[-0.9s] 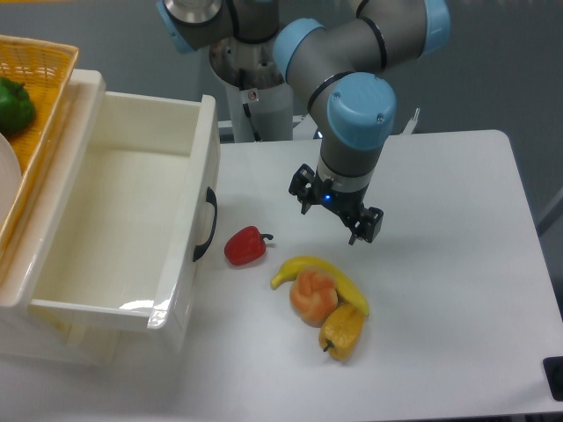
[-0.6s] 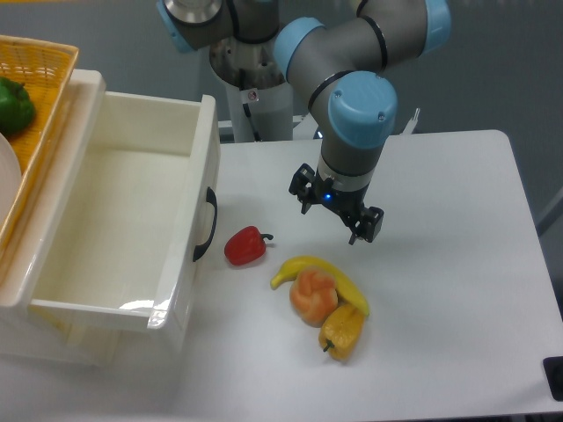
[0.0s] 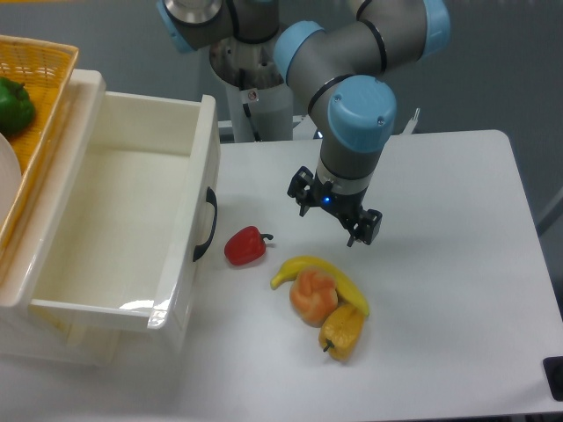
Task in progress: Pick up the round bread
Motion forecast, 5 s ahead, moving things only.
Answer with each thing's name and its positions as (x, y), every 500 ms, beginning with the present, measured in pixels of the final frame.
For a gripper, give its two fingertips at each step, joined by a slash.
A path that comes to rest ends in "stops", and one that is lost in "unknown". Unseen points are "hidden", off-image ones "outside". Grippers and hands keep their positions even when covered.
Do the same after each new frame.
gripper: (350, 241)/(306, 213) (347, 248)/(302, 224) (331, 270)/(287, 250) (325, 277)/(282, 256) (327, 283)/(285, 263) (336, 292)/(293, 272) (337, 294)/(295, 274) (340, 293)/(298, 274) (335, 292)/(304, 278) (323, 288)/(315, 285) (323, 288)/(317, 286)

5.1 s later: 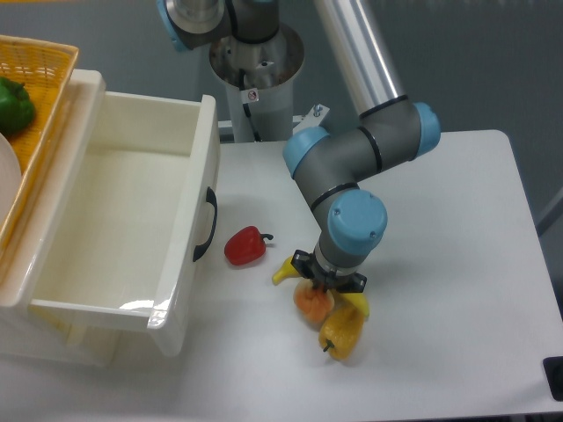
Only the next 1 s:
round bread roll: (314, 300) (306, 281) (297, 262)
gripper: (323, 288)/(318, 286) (328, 275)/(322, 272) (313, 253)/(307, 249)

